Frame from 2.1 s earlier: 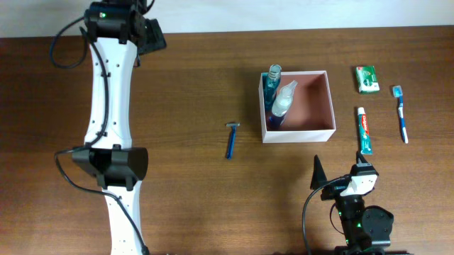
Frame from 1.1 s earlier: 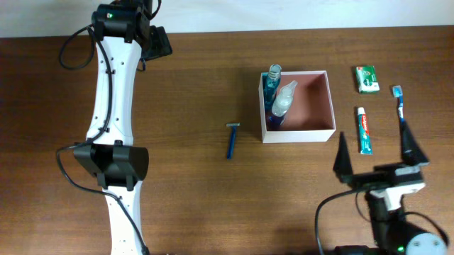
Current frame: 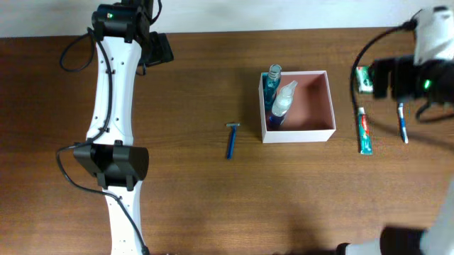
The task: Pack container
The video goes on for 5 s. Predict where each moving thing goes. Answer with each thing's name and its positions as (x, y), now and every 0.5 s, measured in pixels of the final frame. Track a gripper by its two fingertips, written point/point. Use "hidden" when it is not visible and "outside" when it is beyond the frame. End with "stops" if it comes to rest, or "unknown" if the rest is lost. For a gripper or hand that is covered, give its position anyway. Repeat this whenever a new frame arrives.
robot's left gripper: (127, 67)/(162, 57) (127, 72)/(162, 63) (127, 69)/(162, 59) (127, 66)/(162, 56) (125, 59)/(159, 49) (124, 51)/(159, 40) (124, 53)/(159, 42) (124, 55)/(159, 45) (123, 55)/(158, 44) stops
robot's right gripper: (366, 73)/(416, 65) (383, 55)/(427, 54) (379, 34)/(420, 33) (365, 34)/(401, 33) (353, 58)/(384, 55) (359, 69)/(389, 68) (356, 74)/(385, 72) (351, 84)/(379, 83) (349, 87)/(376, 85) (351, 82)/(375, 79) (354, 84)/(369, 82)

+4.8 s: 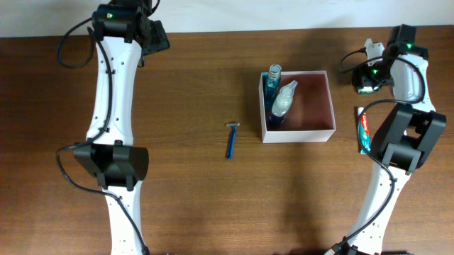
green soap box: (365, 80) (363, 81) (372, 65) (368, 55) (358, 37) (330, 67) (315, 91) (311, 88) (310, 94) (308, 98) (306, 102)
robot's left gripper: (121, 53)/(156, 43) (120, 53)/(155, 43) (120, 53)/(155, 43) (120, 53)/(155, 43) (120, 57)/(155, 46) (120, 62)/(155, 53) stops
robot's right gripper: (353, 83)/(371, 81) (354, 85)/(367, 83) (365, 66)/(374, 66) (360, 54)/(370, 55) (355, 34)/(367, 35) (314, 74)/(326, 73) (307, 93)/(317, 93) (305, 88)/(315, 87) (302, 95)/(312, 95) (302, 95)/(314, 94) (300, 95)/(316, 94)

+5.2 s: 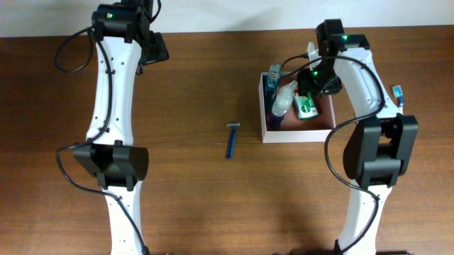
teal toothpaste tube: hidden (364, 131) (364, 131) (364, 131) (364, 131) (364, 131) (364, 131) (364, 131) (364, 129) (366, 114) (344, 86)
robot's right gripper: (300, 93)/(319, 92) (352, 73)/(377, 76) (370, 103)/(396, 108) (357, 125)/(383, 128) (350, 130)/(377, 131) (348, 134)/(373, 135) (355, 135)/(367, 135) (357, 132)/(366, 133) (360, 134)/(362, 134) (365, 116)/(367, 116) (339, 82)/(340, 82)

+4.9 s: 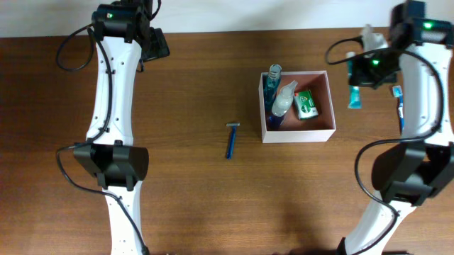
teal toothpaste tube: (353, 80) (308, 111) (304, 118) (301, 125) stops
robot's right gripper: (348, 83)/(349, 83) (325, 79)/(329, 79) (338, 69)/(360, 72) (391, 77)/(426, 85) (399, 93)/(435, 93) (392, 110)/(425, 112) (384, 120)/(415, 122) (387, 123)/(418, 127) (384, 126)/(414, 129) (393, 124)/(406, 126) (400, 125)/(400, 125)

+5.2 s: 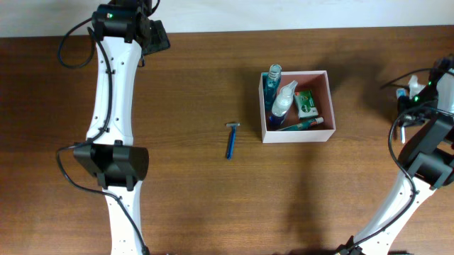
blue and white toothbrush: (402, 115) (383, 68) (324, 65) (314, 80) (313, 83) (328, 71) (334, 70) (332, 80) (318, 82) (311, 80) (311, 86)
robot's right gripper: (399, 125)/(400, 125) (378, 80)/(378, 80) (323, 78)/(323, 78) (314, 93)/(314, 93) (311, 90)/(311, 90) (319, 84)/(319, 84) (333, 86)/(333, 86) (324, 92)/(324, 92) (313, 90)/(313, 90) (305, 91)/(305, 91) (303, 98)/(303, 98)

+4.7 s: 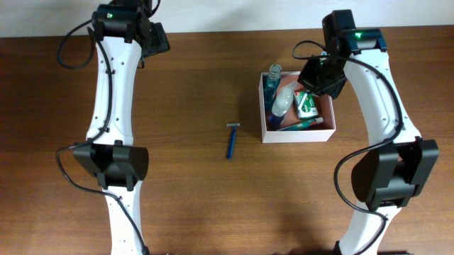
blue and white toothbrush: (312, 80) (310, 91) (308, 100) (306, 106) stops
robot's left gripper: (121, 56)/(156, 45) (121, 56)/(156, 45) (121, 56)/(156, 45) (121, 56)/(156, 45) (128, 60)/(163, 49) (158, 70)/(193, 65) (182, 103)/(216, 103) (196, 129)/(228, 134) (205, 131)/(235, 135) (213, 136)/(240, 139) (218, 140)/(246, 146)
robot's right gripper: (306, 92)/(306, 92) (303, 103)/(303, 103) (300, 101)/(307, 105) (320, 93)/(331, 101) (399, 85)/(421, 114) (443, 103)/outside stops

